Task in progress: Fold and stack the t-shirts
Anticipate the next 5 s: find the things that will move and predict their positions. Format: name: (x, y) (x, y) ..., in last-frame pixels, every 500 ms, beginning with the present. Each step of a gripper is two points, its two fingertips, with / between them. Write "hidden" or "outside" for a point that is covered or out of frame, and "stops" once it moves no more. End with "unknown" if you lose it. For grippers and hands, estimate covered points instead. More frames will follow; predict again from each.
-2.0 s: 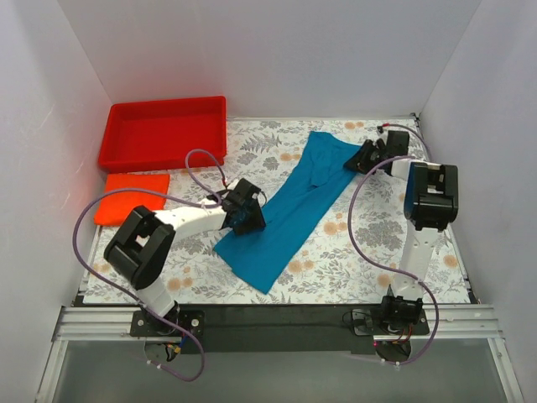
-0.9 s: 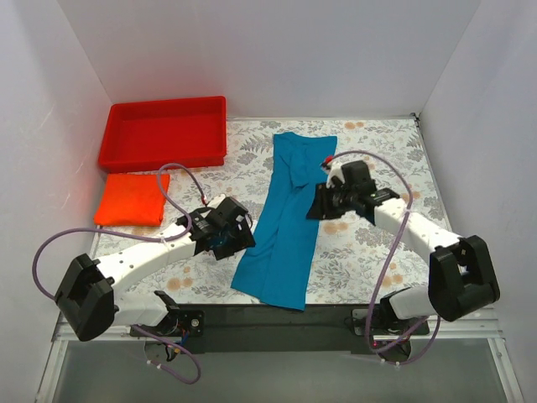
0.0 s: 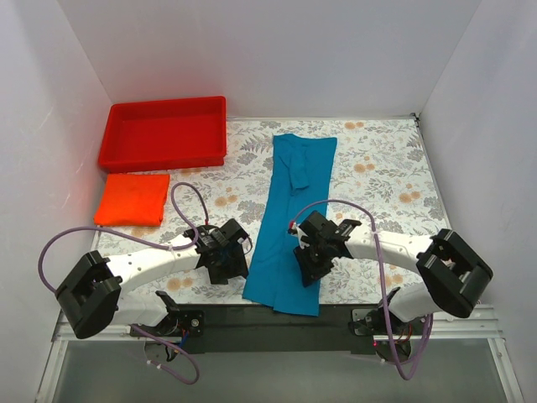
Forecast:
teal t-shirt: (293, 223) (296, 226) (296, 226) (296, 226) (296, 226) (298, 220) (299, 203) (299, 194) (299, 188) stops
robot's left gripper: (228, 283)/(245, 278) (239, 292)/(256, 288) (251, 298)/(259, 296) (254, 299)/(259, 298) (255, 299)/(258, 298) (263, 286)/(266, 286) (271, 234)/(274, 234) (267, 196)/(269, 195) (270, 190)/(272, 189) (265, 193)/(279, 190) (274, 224)/(280, 223)
robot's right gripper: (305, 285)/(308, 283) (316, 287)/(326, 283) (324, 306)/(335, 305) (319, 313)/(328, 313) (323, 313)/(323, 313) (317, 297)/(317, 297) (318, 245)/(318, 245) (330, 207)/(330, 207) (330, 201)/(330, 201) (326, 191)/(328, 191) (299, 205)/(299, 205)

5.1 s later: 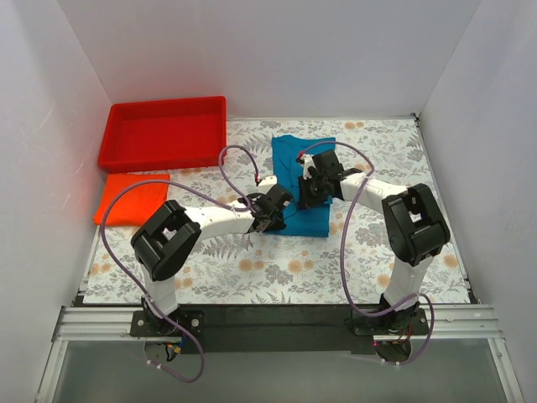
teal t-shirt: (300, 186) (299, 189) (297, 194) (296, 197) (292, 202) (292, 202) (292, 202) (292, 202) (291, 205) (290, 207) (288, 225)
robot's left gripper: (274, 225)/(280, 225) (275, 229)/(281, 228) (269, 235)/(276, 234) (266, 246)/(271, 243) (260, 252)/(269, 247) (248, 252)/(264, 244) (249, 249)/(266, 244) (255, 250)/(265, 248) (261, 253)/(264, 252) (260, 255)/(263, 255) (258, 261)/(261, 261)
robot's right gripper: (299, 207)/(299, 207) (322, 156)/(324, 156) (309, 221)/(311, 221) (322, 237)/(323, 237) (309, 240)/(311, 240) (302, 250)/(305, 251) (326, 228)/(336, 228) (329, 243)/(340, 243) (319, 252)/(330, 251) (318, 255)/(327, 254) (321, 258)/(321, 258)

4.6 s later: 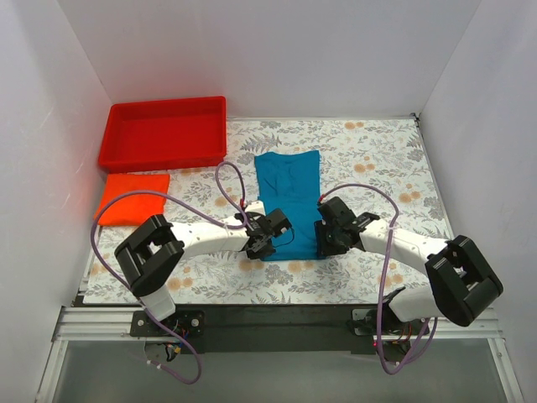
teal t-shirt: (290, 207) (288, 228) (285, 238) (283, 236) (282, 228) (280, 223) stops
robot's left gripper: (260, 255)/(263, 255) (258, 263)/(260, 262) (250, 305)/(253, 305) (245, 251)/(248, 250) (242, 215)/(245, 214) (242, 205)/(246, 203) (231, 197)/(252, 189) (253, 199)/(262, 194) (247, 196)/(259, 189) (269, 211)/(277, 207) (250, 247)/(254, 244)
robot's right gripper: (318, 255)/(326, 254) (321, 261)/(321, 261) (325, 299)/(325, 299) (315, 239)/(315, 239) (314, 205)/(314, 205) (308, 194)/(308, 194) (305, 185)/(317, 184) (289, 190)/(295, 192) (298, 188)/(302, 191) (297, 217)/(299, 218) (300, 243)/(302, 247)

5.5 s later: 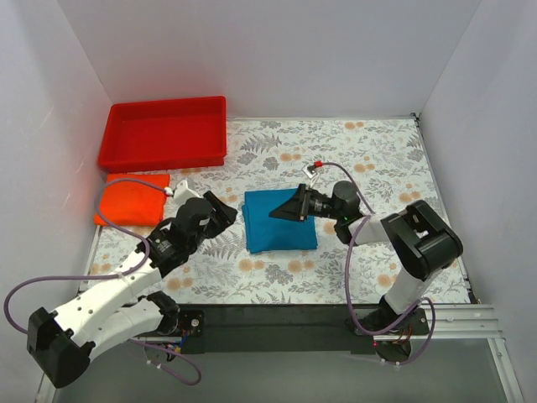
teal t-shirt: (280, 220) (280, 220) (280, 220) (280, 220) (280, 220) (280, 220) (280, 221) (279, 222) (277, 223) (258, 221) (222, 215)
robot's left gripper: (224, 218)/(235, 210) (200, 205)/(217, 200) (194, 206)/(214, 200) (180, 212)/(197, 201) (184, 214)/(201, 204) (197, 220)/(215, 209) (224, 236)/(240, 218) (245, 239)/(259, 221) (251, 235)/(252, 232) (233, 226)/(234, 225) (188, 210)/(191, 210)
robot's right gripper: (269, 213)/(271, 214) (258, 228)/(261, 231) (249, 214)/(255, 213) (243, 247)/(252, 238) (250, 254)/(255, 248) (256, 249)/(256, 249) (255, 241)/(255, 241) (255, 243)/(255, 243) (254, 245)/(254, 245) (261, 250)/(273, 239) (294, 239)/(315, 230)

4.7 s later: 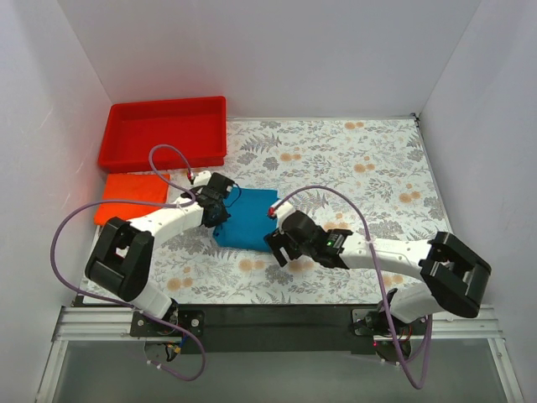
teal t-shirt: (247, 219) (204, 213) (166, 203) (149, 195) (142, 195) stops
robot's left gripper: (216, 220)/(218, 219) (174, 206)/(176, 206) (141, 183)/(143, 182) (120, 172)/(122, 171) (114, 187)/(116, 187) (107, 194)/(112, 192) (101, 193)/(117, 183) (128, 175)/(157, 157) (105, 219)/(135, 197) (99, 243)/(122, 218) (102, 239)/(123, 215)
robot's right gripper: (274, 252)/(293, 236) (293, 240)/(314, 231) (292, 239)/(312, 232) (292, 237)/(310, 231) (293, 236)/(311, 231) (293, 235)/(311, 231) (294, 236)/(313, 231) (314, 207)/(339, 204) (365, 201)/(396, 199) (368, 212)/(399, 210) (368, 213)/(399, 211)

